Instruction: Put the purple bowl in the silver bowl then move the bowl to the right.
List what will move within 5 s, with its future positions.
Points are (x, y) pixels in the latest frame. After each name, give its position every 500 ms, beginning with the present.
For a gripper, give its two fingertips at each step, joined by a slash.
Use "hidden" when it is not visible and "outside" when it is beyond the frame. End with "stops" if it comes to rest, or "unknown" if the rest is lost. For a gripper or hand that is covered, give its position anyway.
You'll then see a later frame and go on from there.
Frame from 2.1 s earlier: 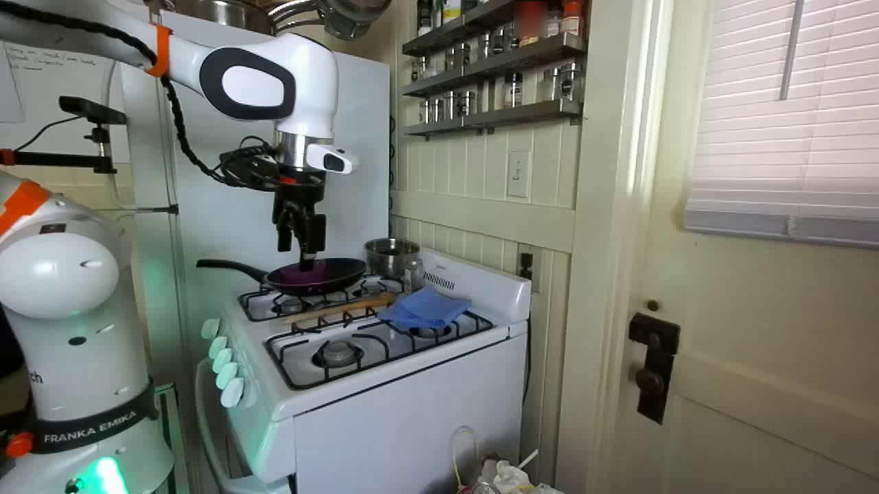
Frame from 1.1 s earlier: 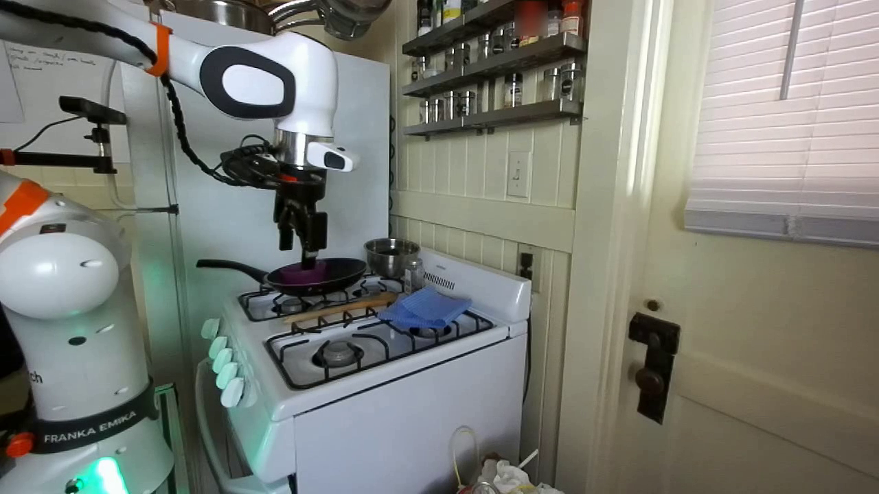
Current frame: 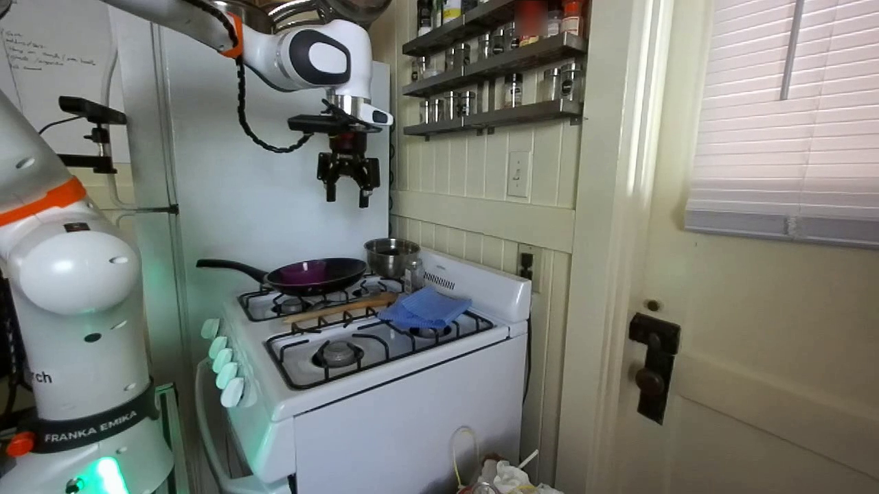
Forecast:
gripper: (364, 208)/(333, 203) (376, 204)/(346, 200) (369, 207)/(341, 204) (349, 226)/(322, 215) (350, 242)/(323, 228) (350, 240)/(324, 227) (352, 244)/(326, 232) (337, 262)/(311, 250) (328, 272)/(301, 260) (329, 278)/(306, 268) (328, 277)/(321, 274)

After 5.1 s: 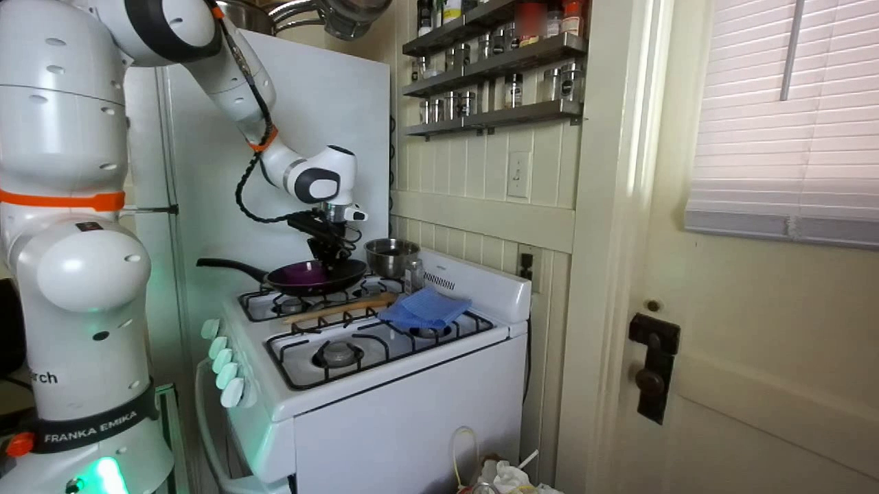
purple bowl: (308, 273) (328, 247) (347, 221) (367, 228) (384, 235) (389, 239) (388, 240) stops
gripper: (328, 276)/(325, 274) (334, 263)/(333, 263) (365, 227)/(364, 227) (386, 239)/(386, 238) (403, 236)/(402, 236) (406, 242)/(406, 241) (402, 244)/(401, 244) (400, 247)/(399, 247) (398, 253)/(393, 250) (405, 257)/(389, 249) (407, 243)/(388, 234)

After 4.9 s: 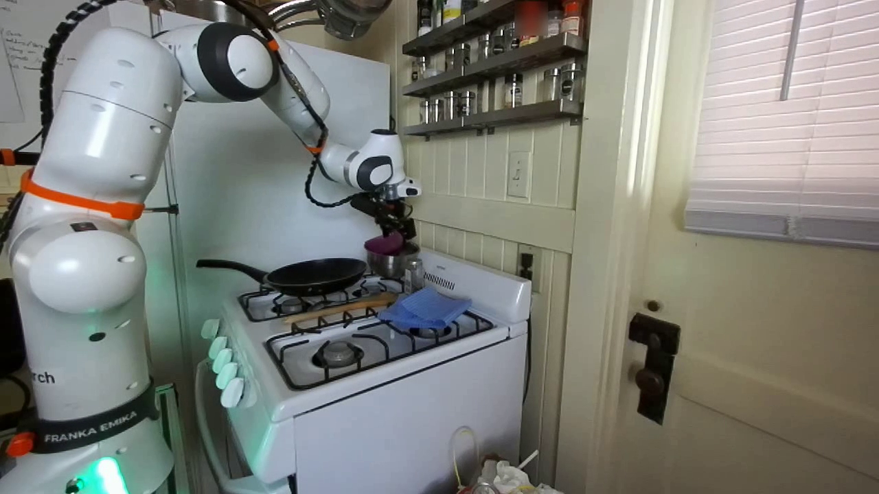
purple bowl: (385, 246) (385, 246) (385, 247) (382, 247) (379, 247) (376, 246) (374, 238) (372, 229) (364, 220) (376, 234) (384, 237)
silver bowl: (393, 259) (393, 259) (392, 259) (389, 259) (386, 258) (383, 257) (381, 250) (380, 243) (372, 236) (385, 251) (393, 256)
gripper: (407, 247)/(387, 238) (414, 238)/(395, 229) (414, 252)/(397, 239) (405, 263)/(389, 247) (404, 263)/(393, 252) (393, 265)/(391, 263) (394, 265)/(393, 263) (402, 251)/(400, 249) (393, 238)/(391, 237) (401, 256)/(399, 254) (429, 262)/(427, 261)

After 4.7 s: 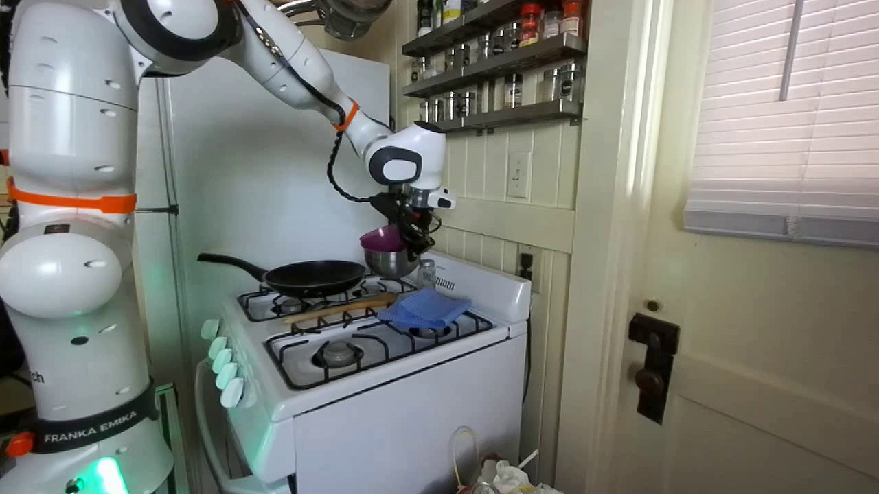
purple bowl: (382, 240) (386, 235) (393, 232) (410, 241) (422, 252) (430, 263) stops
silver bowl: (391, 258) (393, 255) (401, 252) (419, 263) (429, 275) (437, 285) stops
gripper: (412, 262)/(410, 260) (426, 261)/(424, 259) (425, 257)/(422, 255) (446, 264)/(443, 262) (454, 282)/(452, 280) (462, 291)/(459, 289) (468, 291)/(463, 285) (481, 286)/(463, 270) (482, 267)/(458, 247) (422, 237)/(395, 213) (350, 217)/(327, 194)

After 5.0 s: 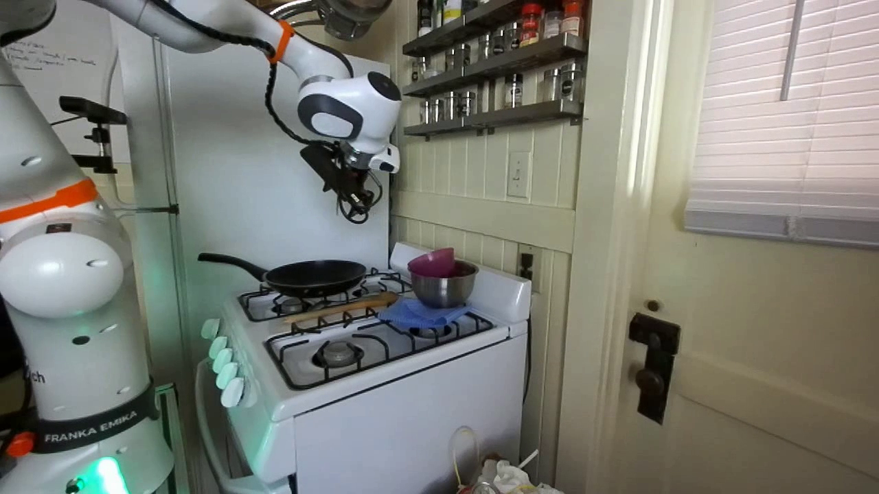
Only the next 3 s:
gripper: (350, 217)/(327, 194) (327, 235)/(306, 218) (336, 255)/(320, 236) (343, 271)/(331, 248) (328, 284)/(319, 260) (337, 278)/(331, 253) (343, 277)/(339, 252)

